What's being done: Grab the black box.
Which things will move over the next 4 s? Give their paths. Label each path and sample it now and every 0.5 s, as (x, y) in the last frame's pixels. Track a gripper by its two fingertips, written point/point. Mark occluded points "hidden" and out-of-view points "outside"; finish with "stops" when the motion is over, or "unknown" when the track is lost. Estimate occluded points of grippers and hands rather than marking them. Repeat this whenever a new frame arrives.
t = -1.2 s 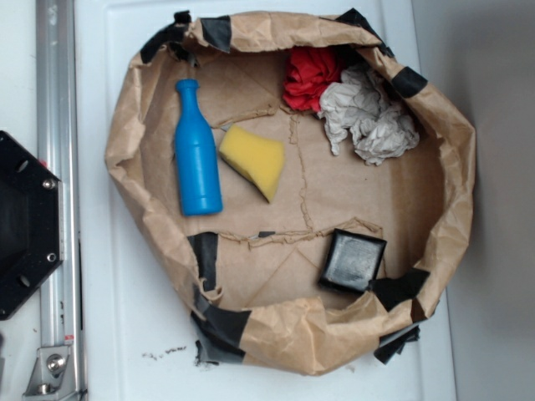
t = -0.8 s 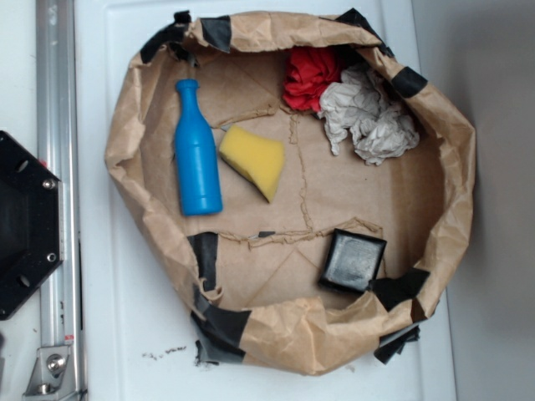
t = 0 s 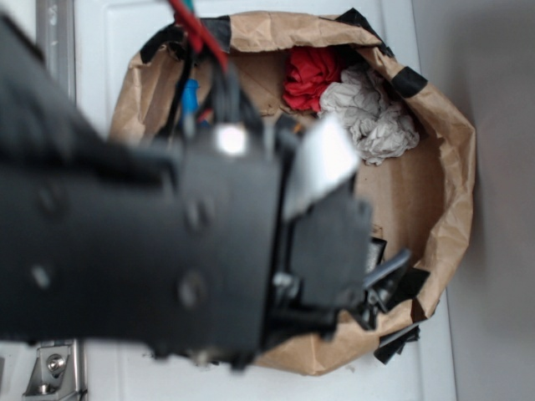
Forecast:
brown paper bag with black tape: (291, 189) (291, 189) (291, 189) (292, 188) (297, 186) (302, 184) (300, 185) (297, 188) (294, 190)
blue plastic bottle: (196, 154) (196, 154) (196, 154) (198, 153) (206, 151) (214, 149) stops
black robot gripper: (293, 159)/(351, 272) (289, 162)/(343, 258) (305, 180)/(355, 272) (349, 193)/(369, 279) (371, 219)/(374, 294) (393, 245)/(379, 310) (399, 238)/(383, 303) (402, 222)/(387, 290) (404, 207)/(391, 277)

